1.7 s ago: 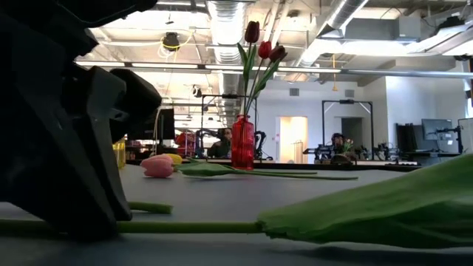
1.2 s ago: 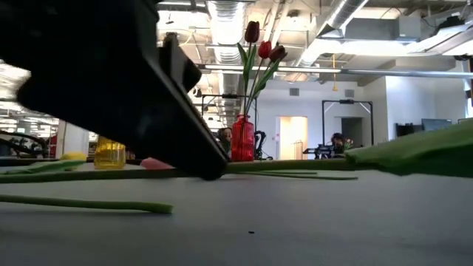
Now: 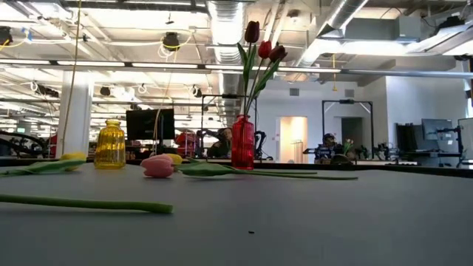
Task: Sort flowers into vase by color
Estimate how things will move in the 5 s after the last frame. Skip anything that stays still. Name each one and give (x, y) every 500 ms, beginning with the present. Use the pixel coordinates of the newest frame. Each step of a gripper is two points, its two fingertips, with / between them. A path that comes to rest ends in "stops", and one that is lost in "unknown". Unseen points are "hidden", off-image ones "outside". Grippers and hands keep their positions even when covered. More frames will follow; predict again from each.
red tulip: hidden hidden hidden (227, 14) (234, 20) (239, 6) (262, 7) (264, 6) (266, 6) (276, 9) (278, 17)
robot's left gripper: outside outside outside (222, 26)/(222, 26) (230, 35)/(230, 35) outside outside outside outside (278, 4)/outside (283, 22)/(282, 14)
robot's right gripper: outside outside (338, 54)/(327, 57) (321, 64)/(316, 66) (306, 33)/(304, 35) outside outside outside outside outside (278, 4)/(278, 4)

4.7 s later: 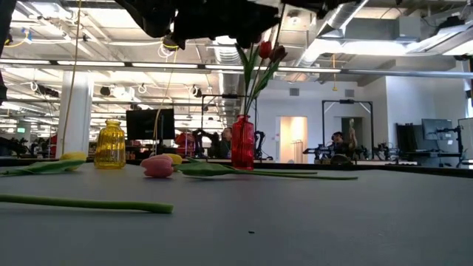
red tulip: (282, 12) (275, 21) (276, 21) (269, 14) (261, 9) (251, 11) (242, 12) (234, 13) stops
dark red tulip: (247, 74) (247, 74) (247, 74) (244, 59) (241, 48) (239, 51) (238, 55) (236, 58) (237, 60) (239, 67) (244, 75)
robot's left gripper: (280, 18)/(278, 9) (283, 21)/(282, 14) (282, 20)/(282, 18) (283, 15)/(283, 15) outside outside outside outside outside outside (240, 14)/(240, 14)
robot's right gripper: (282, 0)/(281, 1) (273, 8)/(273, 8) (276, 9)/(276, 10) outside/(275, 4) outside/(281, 8) (282, 23)/(278, 29) (246, 29)/(251, 30) (236, 31)/(245, 33) (225, 33)/(234, 34) (229, 41)/(231, 41) (238, 60)/(240, 60)

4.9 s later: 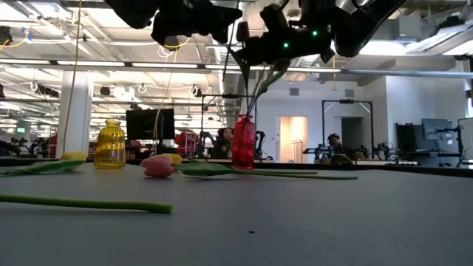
red tulip: (236, 13) (230, 15) (224, 17) (220, 22) (217, 34) (221, 45) (227, 55) (234, 60) (239, 59) (242, 63) (246, 69)
dark red tulip: (245, 75) (243, 75) (242, 76) (240, 76) (235, 77) stops
robot's left gripper: (241, 12)/(241, 12) (238, 14)/(238, 14) (227, 13)/(227, 13) (223, 21)/(223, 21) (222, 33)/(222, 33) (228, 48)/(228, 48) (243, 44)/(243, 44) (238, 58)/(238, 58) (245, 60)/(245, 60) (248, 67)/(248, 67) (251, 79)/(251, 79)
robot's right gripper: (236, 56)/(238, 55) (235, 62)/(238, 61) (233, 72)/(242, 71) (241, 63)/(250, 60) (268, 65)/(272, 64) (294, 74)/(297, 76) (316, 76)/(318, 80) (318, 80)/(320, 84) stops

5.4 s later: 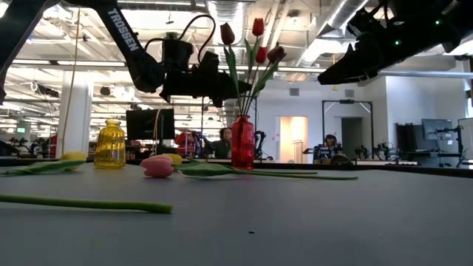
red tulip: (250, 73) (249, 85) (246, 86) (242, 83) (244, 86) stops
dark red tulip: (234, 77) (235, 76) (236, 74) (236, 73) (241, 75) stops
robot's left gripper: (251, 86)/(251, 86) (251, 89)/(251, 89) (248, 91)/(248, 86) (241, 86)/(238, 80) (236, 90)/(233, 84) (228, 92)/(226, 85) (216, 103)/(217, 99) (202, 106)/(202, 102) (177, 115)/(174, 112) (84, 138)/(89, 136) (10, 159)/(19, 160)
robot's right gripper: (318, 80)/(320, 84) (318, 80)/(320, 84) (318, 80)/(320, 84) (318, 80)/(320, 84) (318, 79)/(319, 83) (317, 82)/(319, 86) (312, 87)/(312, 91) (307, 82)/(307, 88) (313, 67)/(309, 80) (308, 57)/(301, 75) (288, 67)/(283, 84)

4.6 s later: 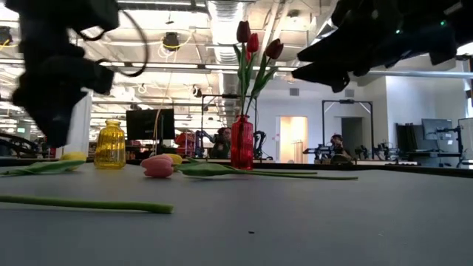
yellow tulip: (35, 168) (35, 168) (35, 168) (96, 160) (129, 97) (133, 39) (135, 54) (134, 69) (131, 84) (129, 94) (126, 101)
robot's left gripper: (57, 147)/(63, 146) (9, 160)/(18, 161) outside/(6, 181) (77, 164)/(78, 164) (139, 91)/(139, 91) (136, 39)/(136, 39) (138, 54)/(138, 54) (136, 71)/(136, 71) (133, 87)/(133, 87) (123, 103)/(126, 103) (124, 112)/(129, 108)
robot's right gripper: (298, 58)/(292, 76) (289, 70)/(284, 87) stops

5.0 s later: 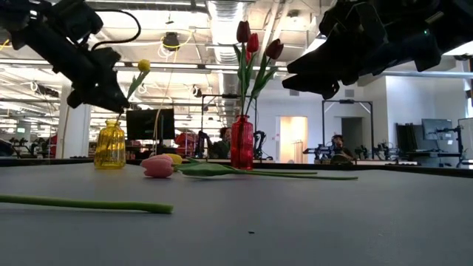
pink tulip: (229, 171) (229, 171) (229, 171) (230, 171) (239, 171) (265, 100) (269, 29) (245, 13) (226, 13) (222, 16) (217, 16)
robot's left gripper: (124, 112)/(129, 108) (139, 92)/(140, 83) (145, 89)/(145, 82) (146, 100)/(146, 94) (145, 100)/(146, 94) (141, 103)/(141, 96) (172, 49)/(169, 38) (203, 29)/(201, 17) (219, 3)/outside (220, 12)/(218, 1) (221, 17)/(220, 5)
robot's right gripper: (288, 70)/(283, 86) (288, 69)/(283, 85) (290, 123)/(284, 129) (266, 179)/(266, 176) (269, 185)/(269, 185) (280, 122)/(280, 122) (282, 20)/(281, 21) (236, 8)/(236, 9) (225, 15)/(225, 17) (224, 20)/(224, 21) (216, 18)/(216, 20)

